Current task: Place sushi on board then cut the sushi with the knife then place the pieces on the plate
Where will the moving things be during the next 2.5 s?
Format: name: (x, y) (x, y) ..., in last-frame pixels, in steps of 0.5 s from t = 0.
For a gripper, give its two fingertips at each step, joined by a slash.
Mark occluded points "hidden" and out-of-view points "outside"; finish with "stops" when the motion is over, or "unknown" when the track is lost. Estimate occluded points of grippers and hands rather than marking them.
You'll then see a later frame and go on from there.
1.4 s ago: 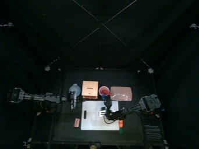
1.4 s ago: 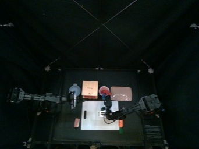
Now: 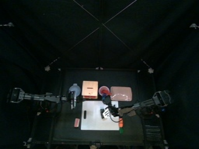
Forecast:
right gripper: (103, 114)/(110, 107) (106, 104)/(112, 96) (106, 98)/(110, 89) (104, 98)/(104, 89) (100, 101)/(100, 91) (99, 100)/(99, 91)

